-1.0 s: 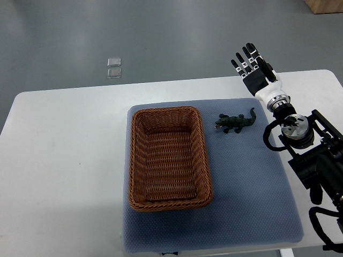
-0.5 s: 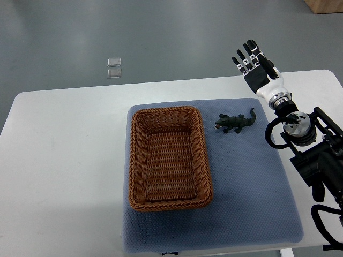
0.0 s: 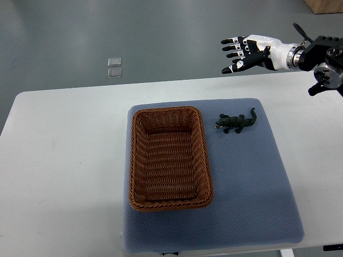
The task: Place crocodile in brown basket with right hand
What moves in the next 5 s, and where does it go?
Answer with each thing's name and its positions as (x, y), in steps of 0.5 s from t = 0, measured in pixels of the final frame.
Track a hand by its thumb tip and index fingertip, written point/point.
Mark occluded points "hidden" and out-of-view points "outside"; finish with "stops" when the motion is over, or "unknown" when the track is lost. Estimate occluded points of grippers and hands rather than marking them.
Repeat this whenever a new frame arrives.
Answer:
dark green toy crocodile: (236, 122) (236, 122) (236, 122) (236, 122) (236, 122) (236, 120) (235, 114) (223, 102) (205, 86) (170, 100) (158, 129)
right robot hand: (223, 71)/(222, 57) (248, 93)/(227, 66) (237, 111)/(215, 86) (241, 119)/(220, 97) (244, 127)/(225, 108) (246, 132)/(230, 116) (244, 123)/(232, 110) (235, 110)/(222, 97) (221, 93)/(204, 81) (188, 107)/(169, 95) (175, 135)/(157, 125)

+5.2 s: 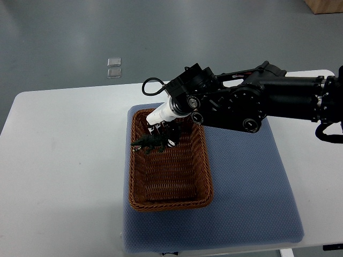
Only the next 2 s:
dark green toy crocodile: (153, 141) (162, 146) (167, 149) stops
right robot hand: (169, 146)/(152, 137) (176, 134)/(153, 117) (181, 104)/(160, 80) (204, 42)/(208, 18) (262, 56)/(255, 37)

